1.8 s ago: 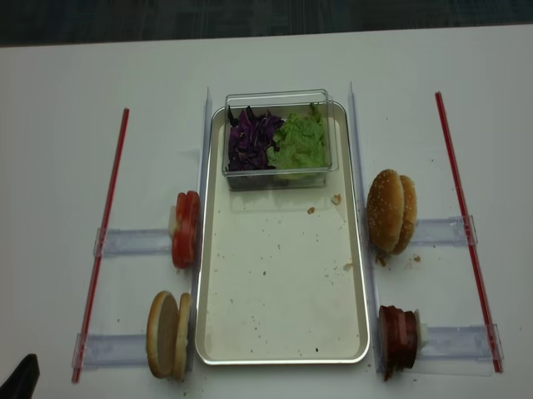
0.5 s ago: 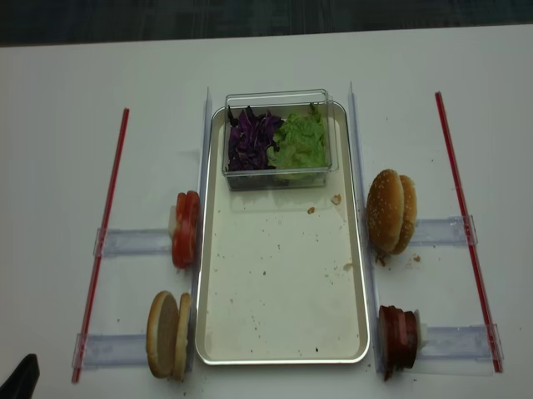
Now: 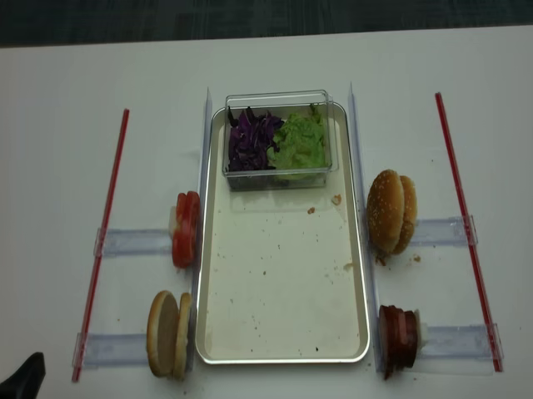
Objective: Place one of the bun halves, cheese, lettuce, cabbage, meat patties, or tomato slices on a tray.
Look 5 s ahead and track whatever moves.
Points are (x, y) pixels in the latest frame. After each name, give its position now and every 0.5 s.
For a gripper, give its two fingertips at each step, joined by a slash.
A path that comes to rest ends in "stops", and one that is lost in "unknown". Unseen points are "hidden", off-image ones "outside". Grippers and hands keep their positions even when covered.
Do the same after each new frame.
robot's left gripper: outside outside/(32, 355) outside/(38, 339) (5, 342)/(46, 336) (67, 335)/(108, 332) (157, 312)/(199, 311) (165, 308)/(205, 304) (179, 312)/(218, 307) (176, 336)/(211, 332) (184, 330)/(197, 329) (183, 330)/(189, 329)

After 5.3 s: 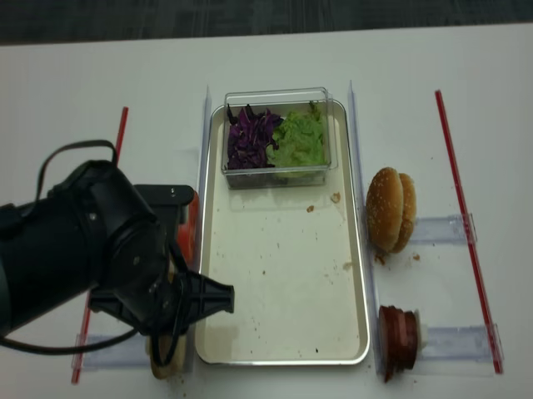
plain bottom bun half: (179, 327) (187, 308) (196, 290) (198, 263) (250, 237) (286, 226) (290, 252) (284, 254) (277, 255) (273, 258) (272, 259)
robot's left gripper: (178, 319)/(185, 319) (170, 297)/(177, 296) (196, 282)/(202, 282) (194, 255)/(201, 254) (279, 228)/(285, 228) (313, 214)/(319, 213) (327, 248)/(332, 247) (311, 236)/(315, 234) (302, 241)/(312, 238) (286, 246)/(323, 232) (284, 247)/(326, 231)

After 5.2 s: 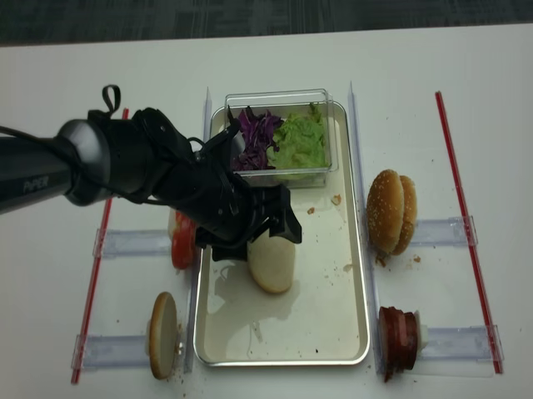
robot's left gripper: (284, 248)/(327, 231) (284, 248)/(327, 231) (273, 243)/(316, 225) (275, 245)/(318, 227) (271, 186)/(320, 169) (224, 184)/(279, 174) (127, 197)/(184, 204) (72, 188)/(129, 189) outside/(54, 182) outside/(39, 218) outside/(28, 292)

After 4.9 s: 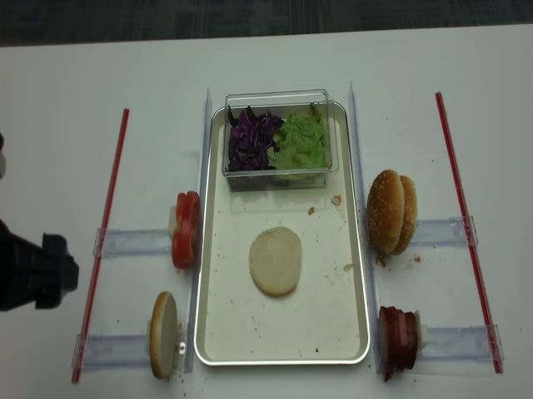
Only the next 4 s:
robot's left gripper: outside/(29, 280) outside/(20, 329) outside/(3, 351) outside outside stops

